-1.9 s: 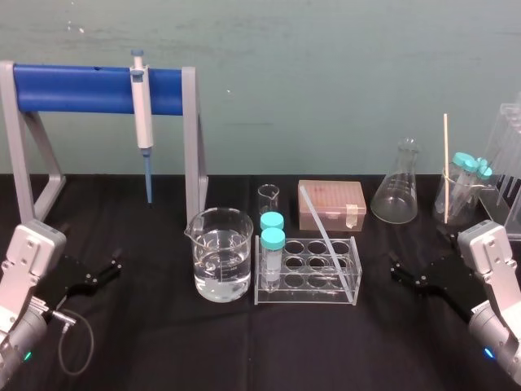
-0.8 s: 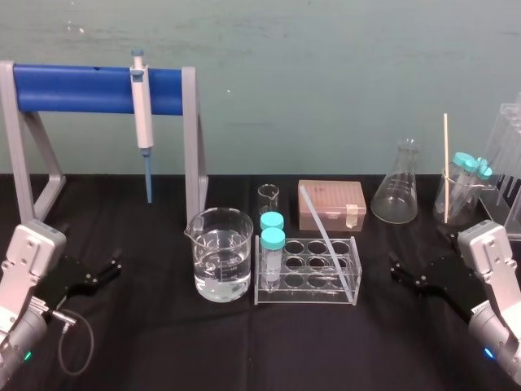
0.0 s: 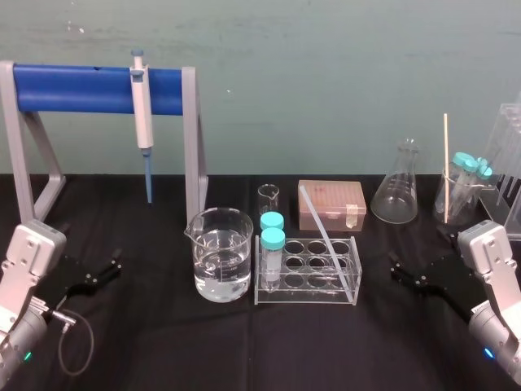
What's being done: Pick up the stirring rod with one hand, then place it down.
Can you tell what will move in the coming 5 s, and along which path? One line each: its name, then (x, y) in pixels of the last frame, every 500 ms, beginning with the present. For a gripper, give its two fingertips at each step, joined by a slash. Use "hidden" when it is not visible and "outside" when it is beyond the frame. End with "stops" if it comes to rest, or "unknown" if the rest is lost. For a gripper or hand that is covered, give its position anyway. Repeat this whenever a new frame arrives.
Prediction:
robot's right gripper: (391, 252)/(435, 229) (391, 252)/(435, 229) (386, 240)/(430, 214) (358, 223)/(397, 191) (330, 220)/(364, 188) (311, 216)/(342, 184) (299, 214)/(327, 184) (295, 215)/(322, 186) (296, 215)/(323, 186) (299, 210)/(318, 190) (308, 204)/(313, 197)

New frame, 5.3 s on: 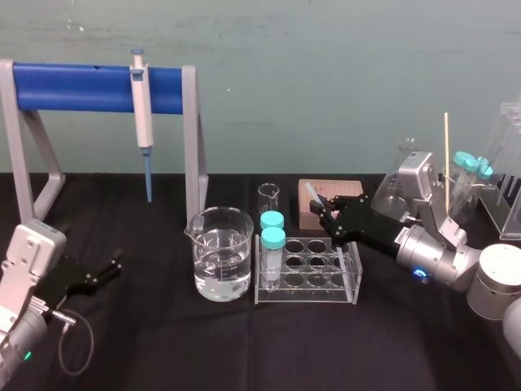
translucent white stirring rod: (333, 241) (336, 225) (344, 202) (362, 171) (380, 168) (390, 173) (395, 177) (398, 181) stops
robot's right gripper: (310, 202)/(313, 199) (312, 198)/(315, 195) (323, 164)/(327, 162) (350, 125)/(353, 122) (373, 128)/(377, 125) (393, 136)/(397, 134) stops

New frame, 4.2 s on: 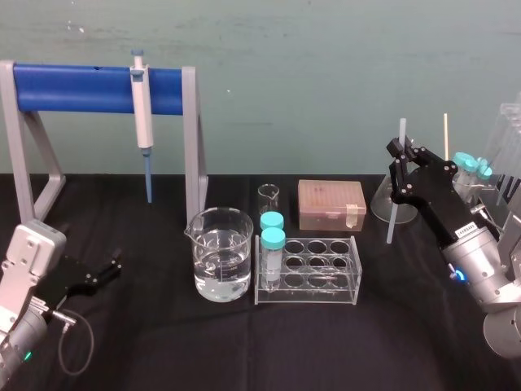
translucent white stirring rod: (398, 181) (398, 181) (398, 181) (398, 181) (398, 181) (390, 182) (374, 189) (358, 199) (346, 208) (341, 214) (335, 220)
robot's right gripper: (393, 139)/(398, 137) (394, 139)/(398, 137) (393, 139)/(398, 137) (394, 139)/(398, 137) (393, 139)/(398, 137) (389, 140)/(393, 138) (363, 146)/(366, 143) (344, 157)/(348, 155) (337, 167)/(340, 165) (330, 175)/(333, 172) (323, 181)/(326, 179)

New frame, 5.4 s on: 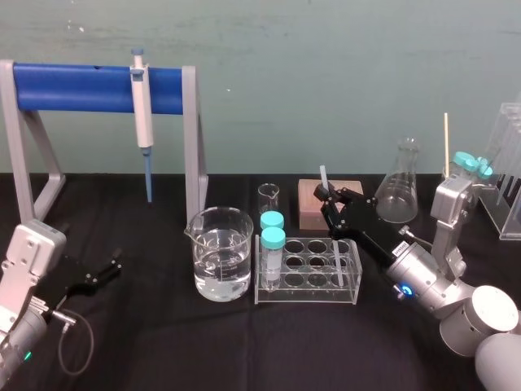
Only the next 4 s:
translucent white stirring rod: (333, 226) (332, 231) (332, 238) stops
robot's right gripper: (317, 186)/(320, 184) (314, 190)/(317, 188) (314, 190)/(318, 188) (306, 193)/(322, 182) (299, 198)/(329, 178) (308, 178)/(345, 156) (344, 184)/(385, 170) (357, 218)/(397, 209) (357, 217)/(397, 207)

